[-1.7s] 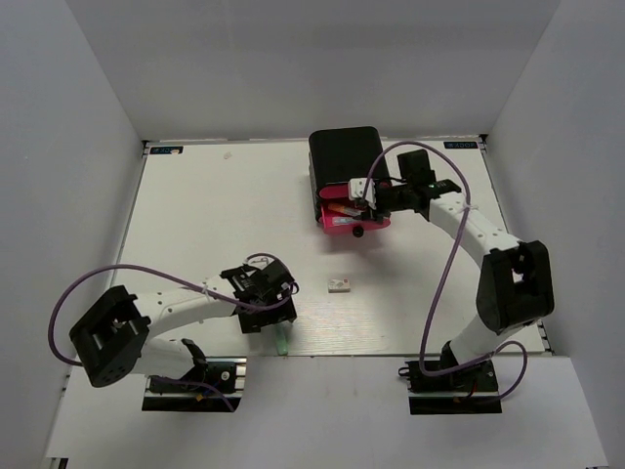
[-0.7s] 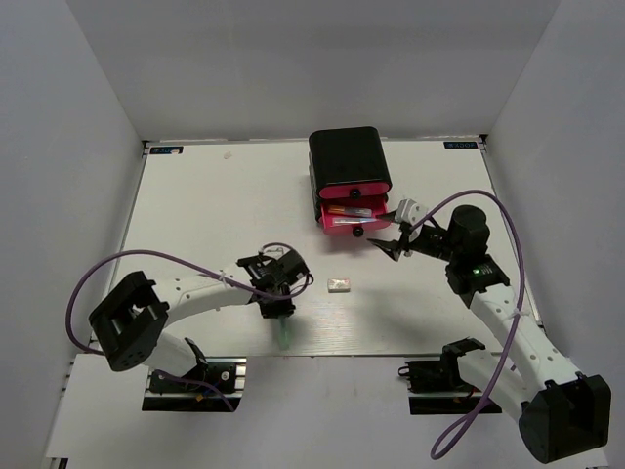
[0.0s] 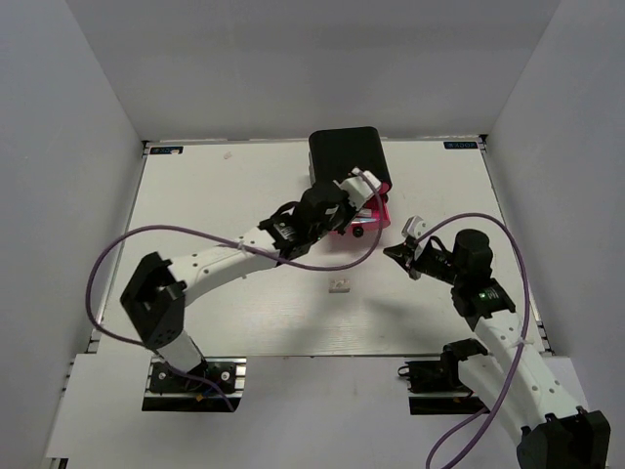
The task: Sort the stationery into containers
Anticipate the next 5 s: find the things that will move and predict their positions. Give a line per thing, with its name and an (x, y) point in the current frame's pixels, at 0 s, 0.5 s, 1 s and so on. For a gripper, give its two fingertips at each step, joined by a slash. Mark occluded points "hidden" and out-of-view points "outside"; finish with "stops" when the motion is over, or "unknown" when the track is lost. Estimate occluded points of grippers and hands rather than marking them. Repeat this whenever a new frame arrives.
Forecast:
pink middle drawer: (355, 215) (355, 215) (355, 215) (355, 215) (355, 215) (354, 213) (352, 206) stops
robot's left gripper: (348, 201)/(354, 207) (359, 192)/(364, 198) (348, 189)/(363, 206) (341, 169)/(358, 181) (292, 231)/(301, 233) (283, 249)/(294, 251) (285, 255)/(296, 256) (289, 258)/(301, 260) (323, 259)/(324, 259) (338, 240)/(347, 236) (344, 226)/(352, 219)
robot's right gripper: (384, 249)/(384, 249) (387, 264)/(387, 264) (383, 272)/(388, 263) (378, 266)/(379, 264) (369, 247)/(369, 245) (370, 243)/(371, 228) (367, 238)/(369, 211) (366, 232)/(368, 203) (373, 247)/(373, 247) (381, 254)/(381, 254) (387, 255)/(387, 255)

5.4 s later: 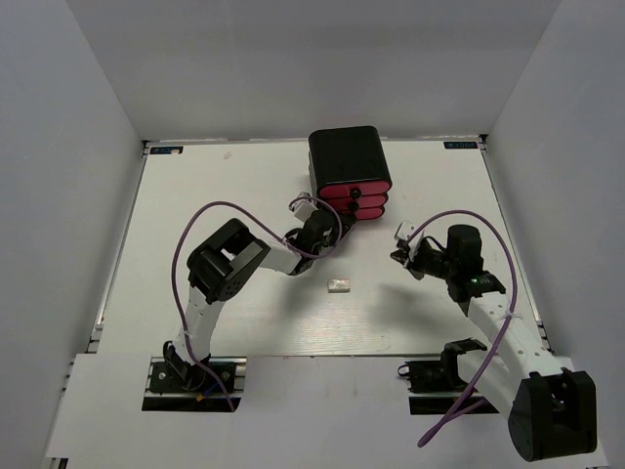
white eraser: (339, 285) (339, 285) (339, 285) (339, 285) (339, 285) (339, 285) (336, 283) (339, 281) (352, 237) hidden hidden
robot's left gripper: (346, 225)/(353, 217) (350, 222)/(355, 216) (347, 235)/(353, 229) (342, 247)/(355, 237) (313, 259)/(329, 252) (253, 267)/(271, 262) (243, 282)/(264, 277) (243, 283)/(265, 278) (247, 280)/(269, 276) stops
robot's right gripper: (391, 254)/(391, 254) (392, 255)/(392, 254) (389, 264)/(392, 259) (382, 290)/(387, 262) (376, 309)/(370, 277) (350, 293)/(347, 266) (340, 289)/(337, 273) (343, 283)/(341, 273) (355, 241)/(356, 231) (361, 224)/(364, 215) (362, 224)/(363, 215)

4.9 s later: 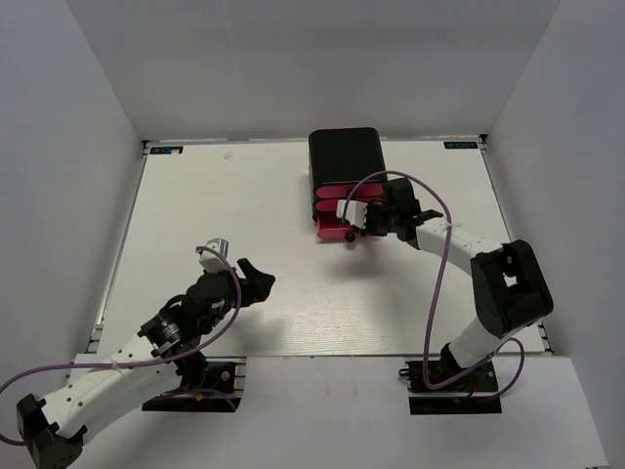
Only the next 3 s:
robot's right gripper: (362, 225)/(363, 216) (362, 221)/(364, 206) (360, 238)/(360, 238) (361, 239)/(361, 239) (361, 243)/(360, 226) (359, 244)/(358, 217) (366, 255)/(367, 225)

